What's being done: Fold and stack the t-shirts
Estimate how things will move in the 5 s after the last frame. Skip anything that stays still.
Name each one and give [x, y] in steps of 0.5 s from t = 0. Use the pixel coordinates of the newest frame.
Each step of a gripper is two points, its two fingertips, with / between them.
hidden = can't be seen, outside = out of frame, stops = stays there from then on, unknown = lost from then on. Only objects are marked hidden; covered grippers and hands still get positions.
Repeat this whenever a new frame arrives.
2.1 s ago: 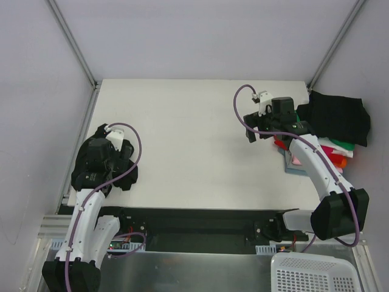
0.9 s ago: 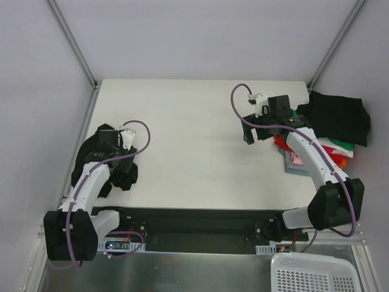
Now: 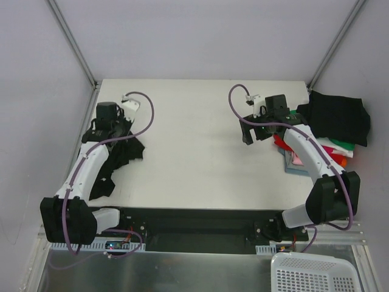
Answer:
black t-shirt with white print: [112, 155] [129, 131] [160, 111] [181, 100] [181, 108] [180, 108] [184, 108] [186, 106] [181, 97] [159, 120] [154, 140]
robot's left gripper: [126, 131]/[126, 131] [150, 72]/[150, 72] [155, 20]/[155, 20] [170, 18]/[170, 19] [170, 40]/[170, 41] [143, 19]/[143, 20] [168, 47]/[168, 48] [202, 22]/[202, 23] outside [150, 8]/[151, 8] [136, 75]/[137, 76]
robot's right gripper: [243, 140]/[261, 133] [245, 140]/[263, 132] [251, 137]/[270, 130] [253, 132]/[272, 125] [255, 133]/[274, 126] [257, 140]/[276, 133] [258, 139]/[277, 132] [260, 140]/[279, 133] [261, 140]/[281, 133] [261, 140]/[281, 133] [261, 135]/[281, 128]

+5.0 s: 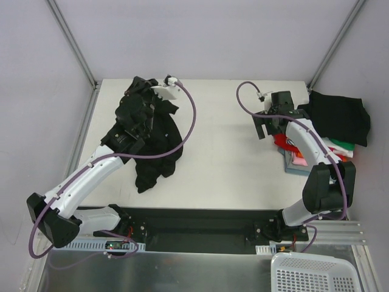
black t-shirt with white print: [154, 140] [145, 141] [143, 150] [137, 154] [137, 154] [151, 141] [179, 115] [200, 111] [201, 127] [197, 138] [196, 142]
robot's left gripper: [136, 76]/[137, 76] [97, 70]/[97, 70] [95, 102]/[95, 102] [69, 116]/[70, 116] [91, 124]/[91, 124] [139, 53]/[139, 54] [189, 26]/[190, 26] outside [172, 74]/[172, 74] [146, 97]/[146, 98] [151, 119]/[151, 120]
robot's right gripper: [261, 135]/[281, 128] [259, 136]/[278, 130] [241, 118]/[259, 108] [218, 119]/[233, 105] [220, 122]/[234, 107] [249, 142]/[265, 130] [265, 149]/[284, 140] [267, 151]/[286, 142] [265, 151]/[284, 142] [263, 143]/[282, 135] [243, 131]/[259, 121]

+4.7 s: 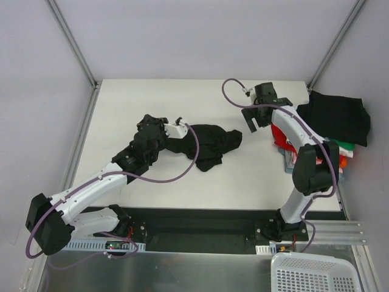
black t-shirt with white print: [197, 142] [196, 143] [196, 143] [195, 144] [195, 144] [194, 144] [194, 144] [202, 137] [211, 129] [219, 122] [220, 112]
robot's left gripper: [148, 114]/[148, 114] [154, 124]/[154, 124] [154, 126]/[154, 126] [153, 130]/[153, 130] [153, 132]/[153, 132] [152, 135]/[152, 135] [151, 137]/[151, 137] [149, 121]/[149, 121] [135, 94]/[136, 95] [118, 92]/[118, 92] [119, 87]/[119, 87]
robot's right gripper: [255, 129]/[273, 120] [238, 131]/[254, 120] [229, 130]/[242, 120] [227, 135]/[238, 126] [230, 135]/[240, 127] [229, 137]/[238, 131] [231, 135]/[231, 135] [239, 130]/[239, 130] [265, 108]/[265, 108] [288, 94]/[288, 94] [299, 80]/[299, 80]

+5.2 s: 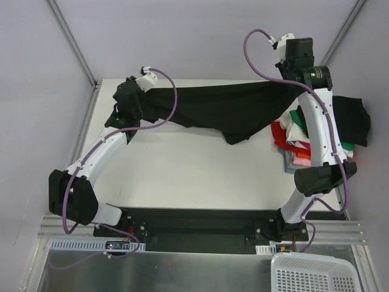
black t-shirt with white print: [221, 108] [214, 116] [205, 131] [209, 146] [208, 143] [208, 144] [208, 144] [208, 144] [208, 144] [207, 142] [197, 144]
robot's left gripper: [118, 85]/[119, 85] [114, 91]/[115, 91] [98, 103]/[98, 104] [116, 111]/[116, 111] [130, 114]/[130, 114] [138, 119]/[139, 120] [143, 128]/[143, 128] [144, 128]/[144, 128] [144, 129]/[144, 129] [136, 118]/[136, 118] [122, 105]/[122, 106]
robot's right gripper: [299, 78]/[299, 78] [289, 94]/[289, 94] [301, 108]/[301, 108] [283, 109]/[283, 109] [261, 110]/[274, 101] [239, 158]/[249, 145] [233, 182]/[238, 168] [227, 185]/[229, 173] [228, 178]/[228, 178] [239, 135]/[239, 135] [263, 124]/[263, 124]

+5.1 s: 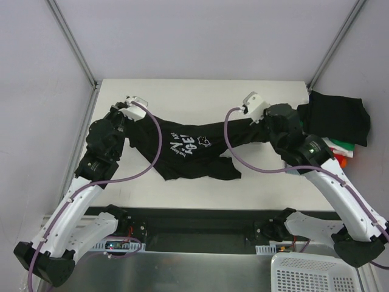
black t-shirt with white print: [194, 144] [196, 143] [198, 143] [198, 145] [199, 141] [197, 129] [193, 125] [190, 128] [187, 131] [184, 128] [179, 117]
robot's left gripper: [118, 102]/[119, 103] [117, 102]/[118, 102] [112, 102]/[113, 102] [94, 109]/[95, 109] [74, 96]/[75, 96] [59, 80]/[59, 80] [35, 78]/[36, 78] [26, 86]/[27, 86] outside [5, 80]/[6, 80] outside
robot's right gripper: [270, 117]/[270, 117] [291, 106]/[291, 106] [293, 118]/[293, 118] [307, 124]/[307, 124] [327, 112]/[327, 112] [348, 98]/[348, 98] [348, 95]/[348, 95] [349, 96]/[349, 96] [357, 93]/[357, 93] [353, 80]/[353, 80] [345, 68]/[345, 68]

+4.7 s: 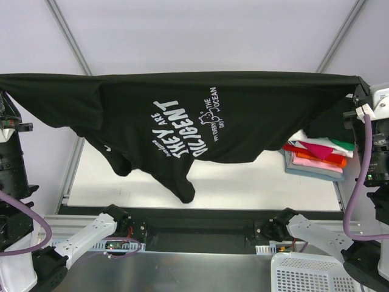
black t-shirt with white print: [181, 120] [177, 114] [176, 112] [181, 119] [187, 125] [191, 129] [195, 133] [200, 133] [205, 132] [199, 133] [193, 132]
robot's left gripper: outside [1, 56]/[2, 56] outside outside [28, 74]/[29, 74] [85, 87]/[86, 87] [106, 91]/[107, 92] [116, 81]/[117, 81] [133, 77]/[133, 77] [129, 65]/[129, 65] [120, 64]/[138, 73]
robot's right gripper: [356, 75]/[356, 75] [338, 65]/[338, 65] [344, 71]/[344, 71] [340, 70]/[340, 70] [337, 76]/[337, 76] [311, 93]/[311, 93] [295, 101]/[295, 101] [290, 92]/[290, 92] [281, 92]/[281, 92] [277, 82]/[278, 81] [273, 86]/[285, 78]

